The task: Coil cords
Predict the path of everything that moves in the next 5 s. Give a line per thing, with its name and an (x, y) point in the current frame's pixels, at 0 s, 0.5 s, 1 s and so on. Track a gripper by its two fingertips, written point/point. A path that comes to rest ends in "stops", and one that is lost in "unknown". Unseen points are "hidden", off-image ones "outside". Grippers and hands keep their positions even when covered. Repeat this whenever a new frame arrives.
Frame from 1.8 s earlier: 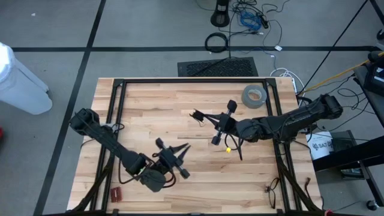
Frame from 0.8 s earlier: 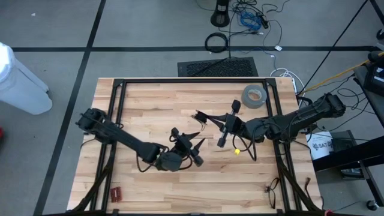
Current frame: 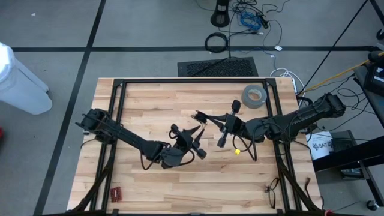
black wire spool: (200, 118) (200, 118) (200, 118) (200, 118) (200, 118) (200, 118) (200, 120) (202, 121) (202, 123) (203, 126) (204, 129)
robot's left gripper: (200, 126)/(204, 129) (204, 129)/(205, 130) (202, 127)/(206, 131) (204, 128)/(204, 128) (210, 132)/(210, 132) (215, 131)/(215, 131) (213, 131)/(213, 131) (210, 136)/(210, 136) (208, 137)/(209, 137) (205, 139)/(208, 144) (191, 141)/(194, 147)
robot's right gripper: (208, 117)/(208, 117) (208, 117)/(208, 117) (208, 117)/(208, 117) (208, 117)/(208, 117) (208, 117)/(208, 117) (207, 117)/(207, 117) (206, 119)/(206, 119) (209, 119)/(209, 119) (208, 120)/(208, 120) (209, 120)/(209, 120) (211, 125)/(211, 125)

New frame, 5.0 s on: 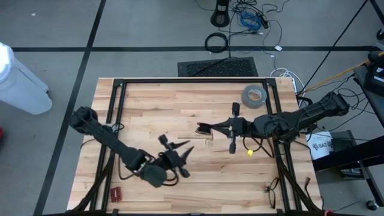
black wire spool: (204, 129) (204, 131) (204, 132) (205, 134) (203, 135) (195, 133) (193, 134) stops
robot's left gripper: (191, 141)/(194, 147) (195, 138)/(197, 146) (199, 133)/(201, 140) (200, 136)/(200, 137) (198, 137)/(198, 138) (193, 138)/(193, 138) (189, 135)/(189, 135) (191, 139)/(191, 139) stops
robot's right gripper: (211, 125)/(211, 125) (210, 131)/(210, 131) (210, 131)/(210, 131) (210, 131)/(210, 131) (212, 132)/(212, 130) (222, 131)/(222, 127) (224, 134)/(224, 130) (223, 135)/(223, 132) (223, 136)/(223, 132) (211, 150)/(211, 147) (201, 146)/(201, 143)

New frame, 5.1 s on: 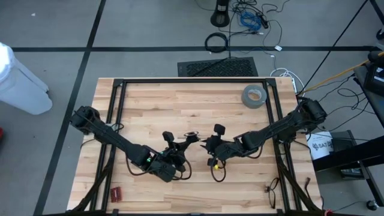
black wire spool: (192, 137) (184, 131) (179, 127) (178, 128) (176, 129) (174, 131) (175, 133) (175, 134) (175, 134) (176, 135) (176, 137)
robot's left gripper: (190, 142)/(190, 142) (182, 136)/(182, 136) (176, 131)/(176, 131) (175, 132)/(175, 133) (170, 135)/(170, 135) (171, 137)/(171, 137) (171, 138)/(171, 138) (171, 139)/(171, 139) stops
robot's right gripper: (201, 145)/(201, 142) (194, 144)/(194, 141) (186, 137)/(187, 133) (178, 138)/(179, 132) (180, 138)/(181, 134) (179, 140)/(179, 136) (179, 139)/(179, 136) (179, 140)/(180, 137) (180, 139)/(180, 135) (179, 137)/(180, 131) (179, 135)/(179, 133)

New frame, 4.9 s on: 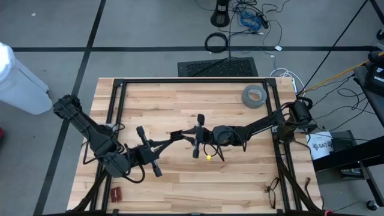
black wire spool: (176, 136) (176, 144) (186, 159) (189, 162) (192, 166) (194, 156) (195, 150) stops
robot's left gripper: (172, 140)/(172, 141) (171, 147)/(171, 148) (178, 161)/(178, 162) (186, 180)/(186, 180) (187, 173)/(187, 173) (190, 160)/(190, 160) (192, 152)/(192, 152) (192, 152)/(192, 152) (192, 152)/(192, 152) (192, 153)/(192, 153) (192, 150)/(192, 153)
robot's right gripper: (179, 135)/(179, 133) (180, 135)/(180, 135) (183, 141)/(183, 141) (185, 141)/(185, 141) (193, 139)/(193, 137) (208, 136)/(208, 132) (207, 145)/(207, 142) (204, 146)/(204, 139) (201, 149)/(201, 142) (199, 147)/(199, 146) (199, 145)/(199, 145)

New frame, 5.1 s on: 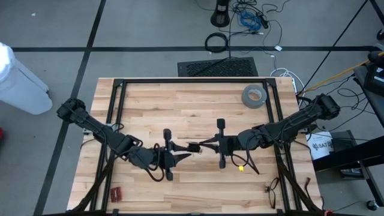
black wire spool: (194, 148) (200, 133) (205, 127) (202, 132) (198, 135) (197, 137) (196, 138) stops
robot's left gripper: (191, 150)/(191, 154) (182, 144)/(183, 150) (174, 146)/(177, 152) (175, 147)/(177, 153) (172, 145)/(175, 150) (172, 145)/(175, 150) (172, 145)/(175, 150) (172, 144)/(175, 149) (173, 144)/(174, 148) (180, 143)/(180, 143) (176, 134)/(176, 134)
robot's right gripper: (199, 144)/(199, 144) (205, 133)/(205, 133) (210, 123)/(210, 123) (207, 130)/(207, 130) (201, 134)/(201, 134) (200, 137)/(200, 137) (200, 139)/(200, 139) (200, 143)/(200, 140) (203, 148)/(203, 144) (210, 146)/(210, 146) (225, 145)/(225, 145)

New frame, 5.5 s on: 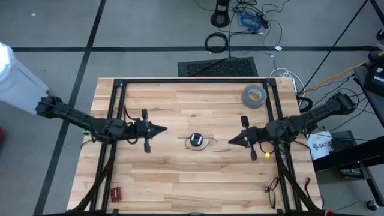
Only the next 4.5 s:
robot's left gripper: (167, 129)/(168, 129) (163, 129)/(163, 129) (162, 129)/(162, 129) (158, 131)/(158, 131) (154, 129)/(154, 129) (150, 129)/(150, 129) (150, 127)/(150, 127) (150, 130)/(150, 130) stops
robot's right gripper: (228, 143)/(228, 143) (229, 140)/(229, 140) (230, 133)/(230, 133) (232, 132)/(232, 132) (233, 132)/(233, 132) (235, 130)/(235, 130) (236, 131)/(236, 131) (236, 131)/(236, 131) (238, 127)/(238, 127) (239, 127)/(239, 127)

